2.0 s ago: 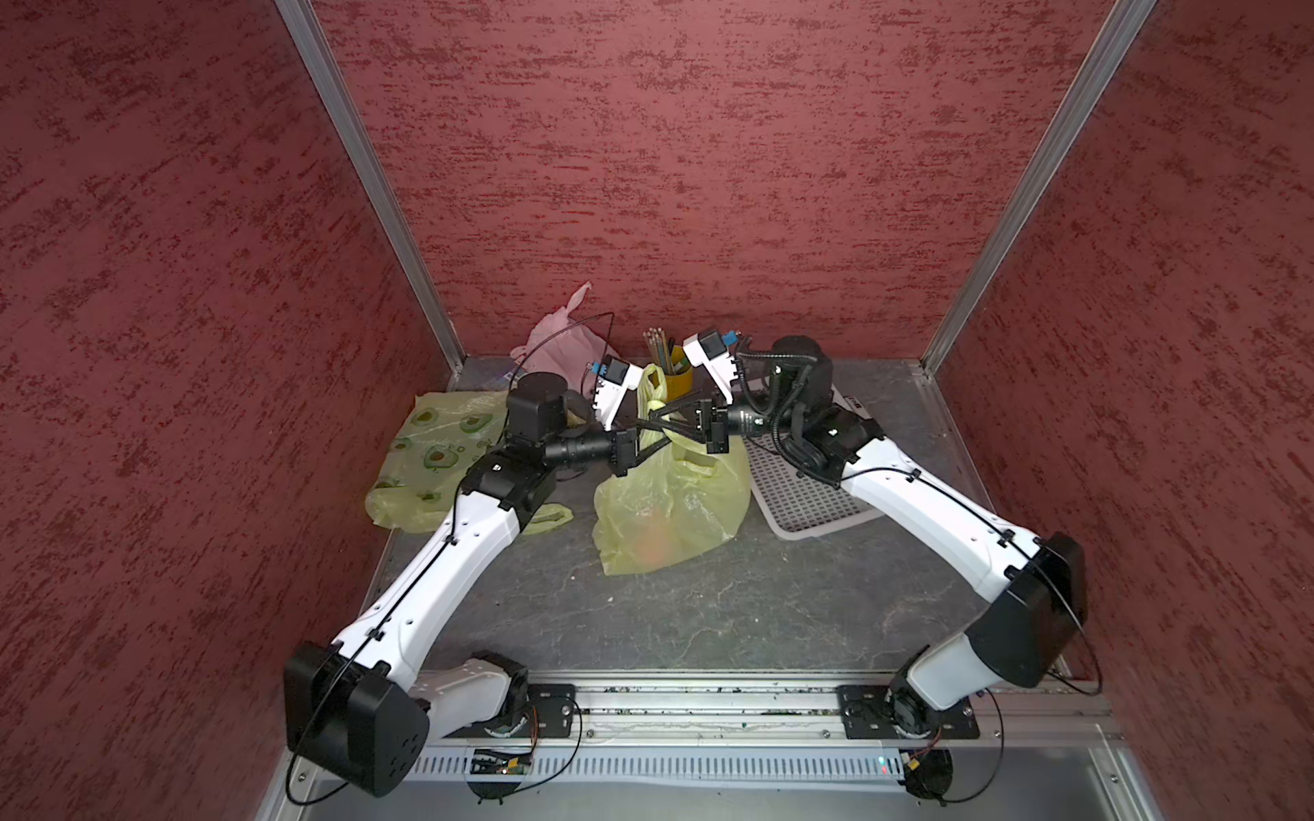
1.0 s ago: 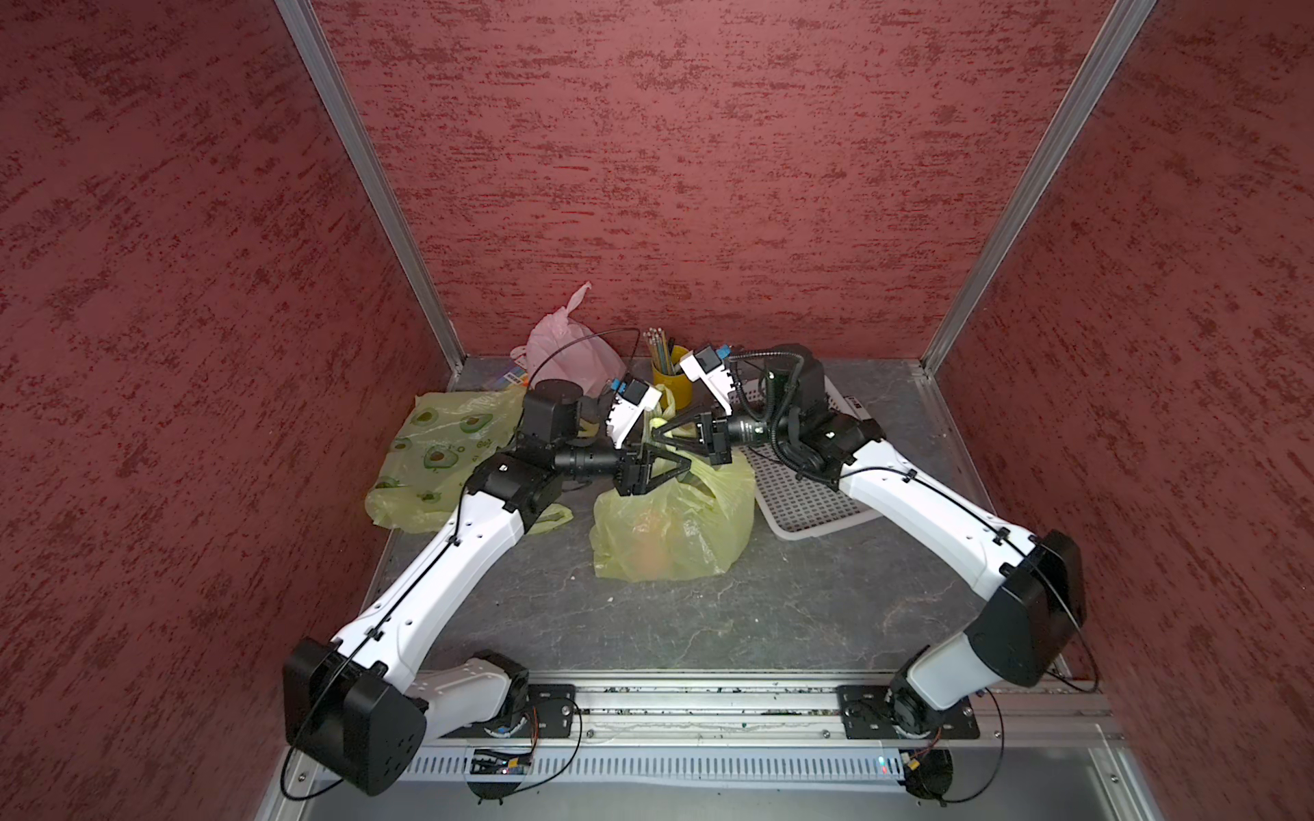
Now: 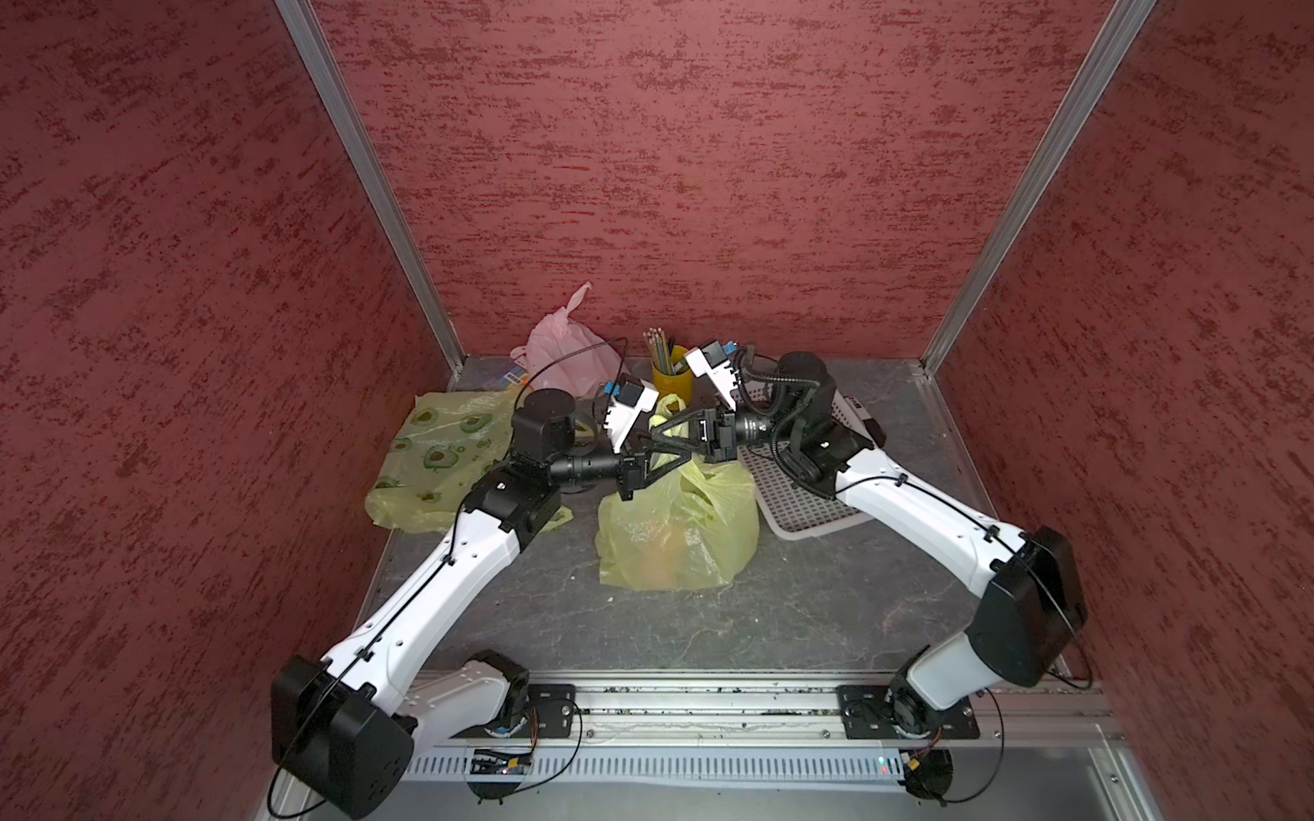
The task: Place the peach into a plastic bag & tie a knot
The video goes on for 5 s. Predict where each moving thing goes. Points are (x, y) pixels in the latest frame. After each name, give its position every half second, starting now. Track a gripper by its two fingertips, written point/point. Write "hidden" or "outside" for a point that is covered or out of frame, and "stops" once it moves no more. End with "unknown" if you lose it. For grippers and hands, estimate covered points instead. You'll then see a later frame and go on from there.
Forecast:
robot's right gripper: (651, 435)/(651, 435) (679, 416)/(680, 409) (666, 411)/(674, 410) (665, 411)/(665, 411) (684, 408)/(684, 408) (673, 486)/(673, 486) (676, 480)/(676, 480) (676, 480)/(676, 480) (670, 488)/(670, 488) (687, 470)/(701, 454) (668, 471)/(684, 453)

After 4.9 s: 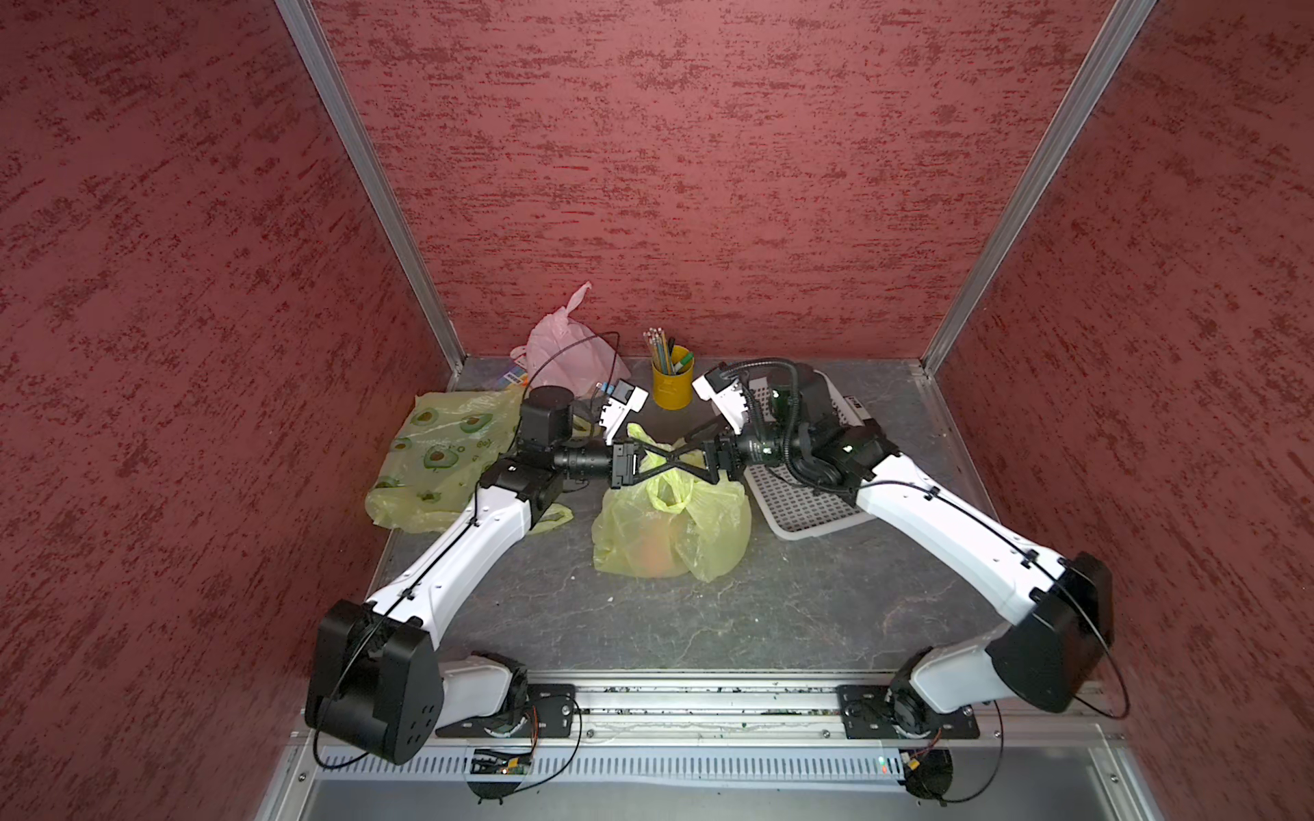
yellow plastic bag with peach: (671, 521) (667, 524) (663, 527) (672, 520) (681, 512) (689, 508) (684, 514) (673, 519) (679, 525) (688, 505) (698, 470)
robot's left gripper: (677, 461)/(677, 461) (676, 460)/(676, 460) (675, 459)/(675, 459) (674, 457)/(674, 457) (642, 450)/(653, 456) (659, 469)/(673, 483) (677, 478)/(677, 478) (665, 484)/(665, 484) (677, 499)/(677, 499) (715, 501)/(715, 501) (703, 486)/(703, 487)
robot's right gripper: (668, 458)/(684, 439) (665, 495)/(677, 479) (664, 507)/(676, 491) (667, 502)/(672, 497) (677, 489)/(677, 489) (686, 471)/(686, 471) (684, 469)/(684, 469) (690, 456)/(691, 454) (694, 440)/(694, 440) (680, 428)/(680, 428) (676, 427)/(676, 427)

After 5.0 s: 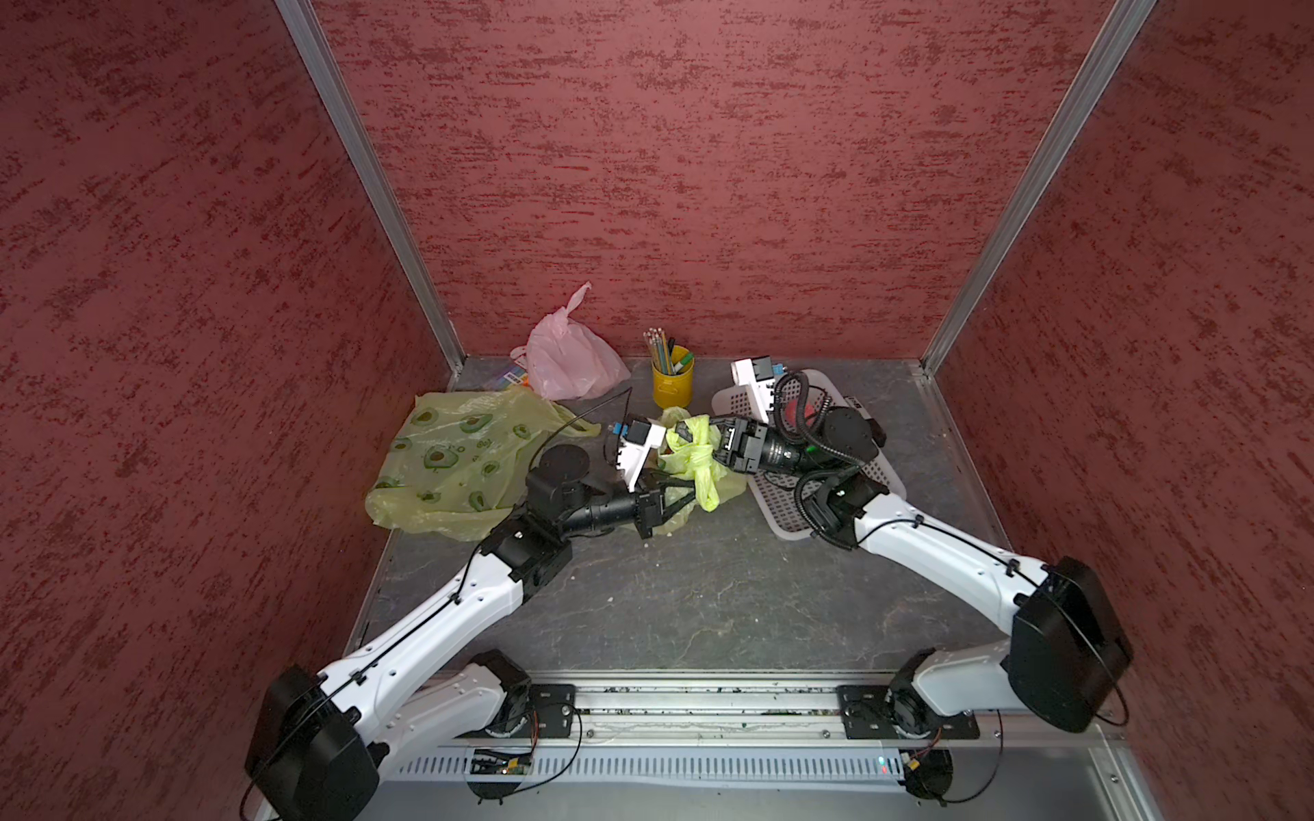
yellow plastic bag with peach: (698, 470) (684, 460) (651, 521) (676, 474) (655, 515) (669, 504) (663, 518) (680, 492) (682, 462) (676, 435) (677, 441)
robot's left gripper: (703, 486)/(703, 487) (675, 493)/(692, 510) (641, 493)/(659, 514) (633, 469)/(649, 483) (657, 401)/(671, 407) (677, 423)/(690, 432) (672, 432)/(684, 443) (678, 461)/(690, 477) (704, 465)/(708, 469) (691, 451)/(692, 452) (691, 450)/(691, 451)

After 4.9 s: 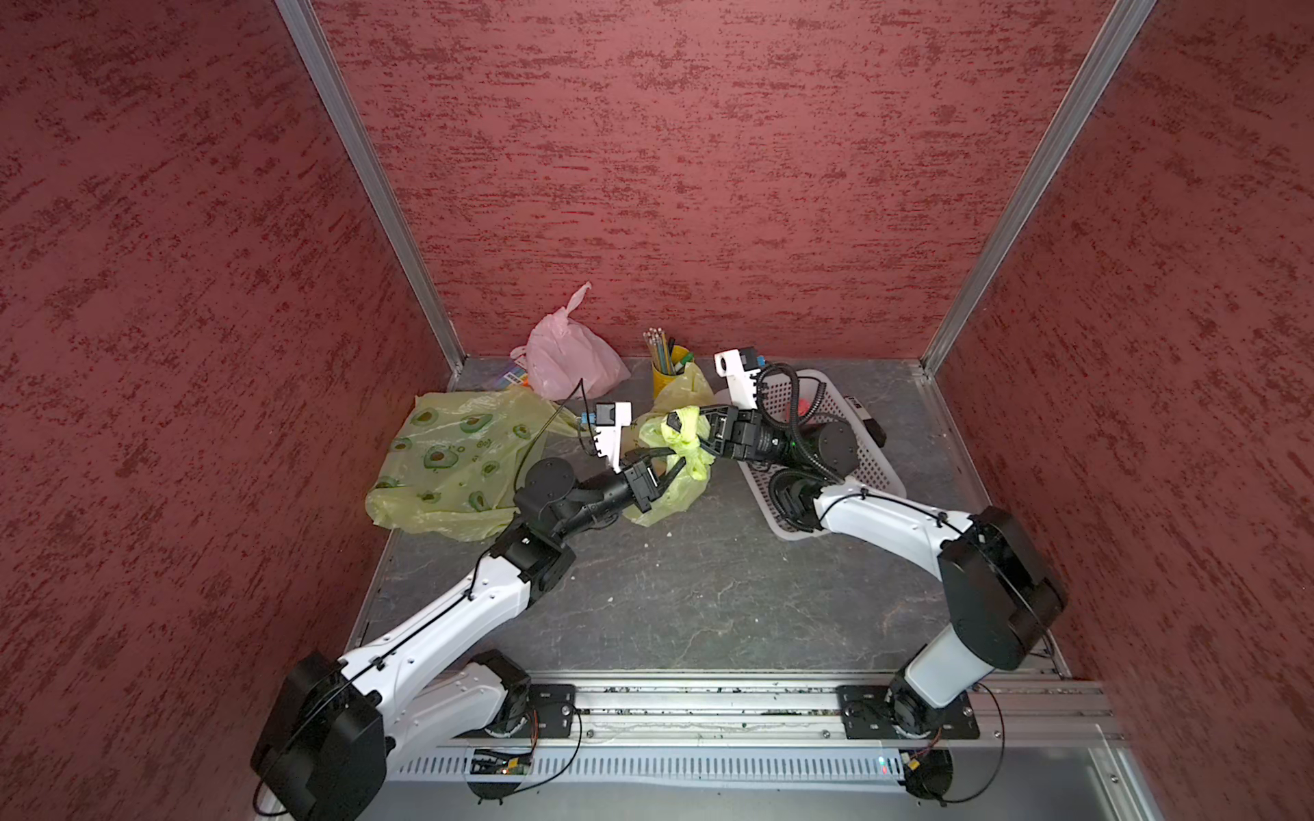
yellow plastic bag with peach: (676, 441) (680, 439) (677, 488) (672, 494) (670, 498) stops
robot's left gripper: (690, 451)/(690, 451) (683, 467)/(688, 468) (673, 523)/(685, 521) (645, 527)/(667, 528) (651, 484)/(658, 479) (666, 484)/(673, 479) (665, 486)/(672, 481) (670, 481)/(675, 478) (674, 478)/(675, 477) (655, 475)/(655, 475) (649, 473)/(649, 473)
robot's right gripper: (669, 417)/(669, 417) (668, 423)/(668, 423) (661, 471)/(661, 471) (666, 465)/(666, 465) (665, 464)/(665, 464) (664, 461)/(664, 461) (664, 462)/(664, 462) (664, 462)/(664, 462) (664, 462)/(664, 462) (669, 470)/(672, 467) (703, 473)/(713, 463)

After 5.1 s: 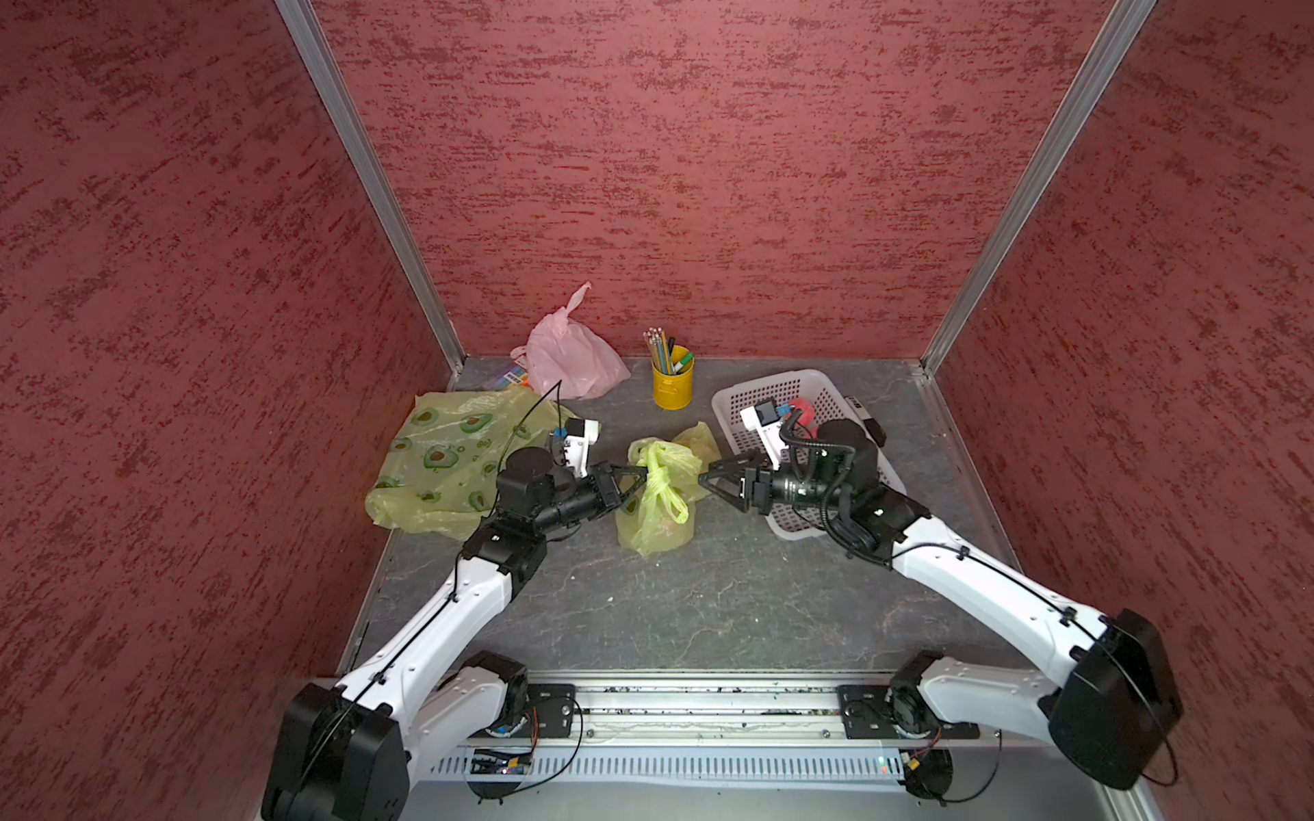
yellow plastic bag with peach: (661, 493) (659, 493) (645, 482) (633, 514) (701, 464) (935, 380) (927, 402) stops
avocado-print yellow-green plastic bag: (460, 464) (460, 464) (460, 464) (460, 464) (460, 464) (460, 464) (464, 463) (471, 462) (483, 460) (534, 494) (604, 511)
robot's left gripper: (649, 473)/(649, 473) (648, 475)/(648, 475) (594, 438)/(594, 438) (548, 448)/(548, 448) (582, 387)/(589, 384) (587, 379)/(626, 368) (494, 476)/(536, 449) (480, 496)/(521, 475) (512, 499)/(513, 498) (557, 462)/(557, 462) (606, 472)/(606, 472)
robot's right gripper: (697, 482)/(706, 471) (668, 513)/(676, 504) (680, 500)/(680, 500) (719, 504)/(719, 504) (767, 404)/(767, 404) (942, 298)/(988, 329) (808, 367)/(837, 382) (725, 396)/(751, 404) (720, 406)/(743, 414) (700, 425)/(718, 431) (674, 444)/(694, 454)

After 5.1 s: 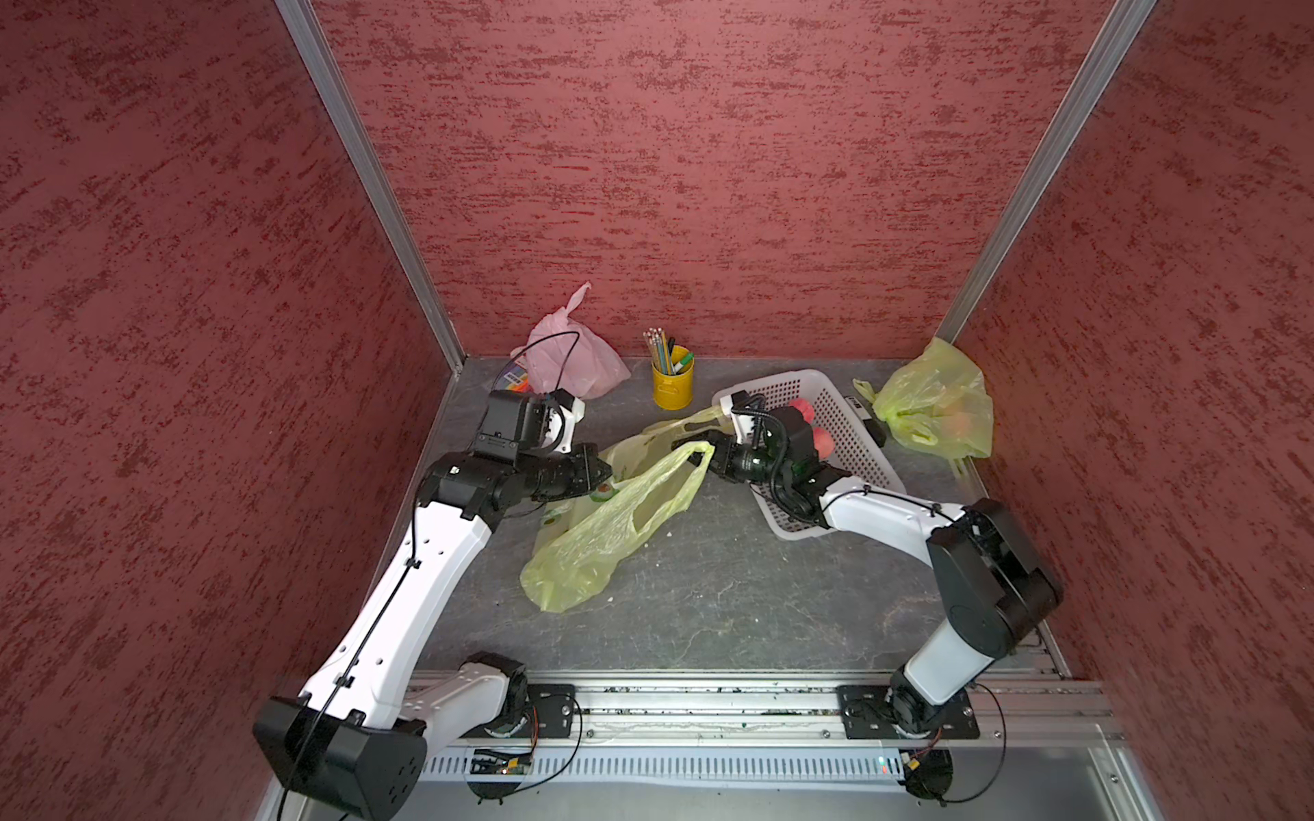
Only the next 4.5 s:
avocado-print yellow-green plastic bag: (614, 513) (622, 510) (630, 507) (637, 502) (639, 485) (638, 468) (650, 466) (668, 453) (677, 454) (678, 463)
robot's left gripper: (611, 472)/(611, 472) (633, 469)/(633, 469) (637, 472)/(637, 472) (624, 486)/(649, 481) (613, 466)/(664, 463) (596, 483)/(649, 481) (626, 488)/(626, 487) (632, 475)/(632, 475) (648, 472)/(648, 472) (650, 481)/(650, 481)
robot's right gripper: (673, 446)/(692, 456) (677, 457)/(700, 468) (691, 480)/(718, 495) (682, 480)/(682, 480) (667, 459)/(667, 459) (663, 444)/(663, 444) (696, 448)/(696, 448) (745, 431)/(767, 436) (796, 430)/(835, 445) (793, 421)/(834, 436)

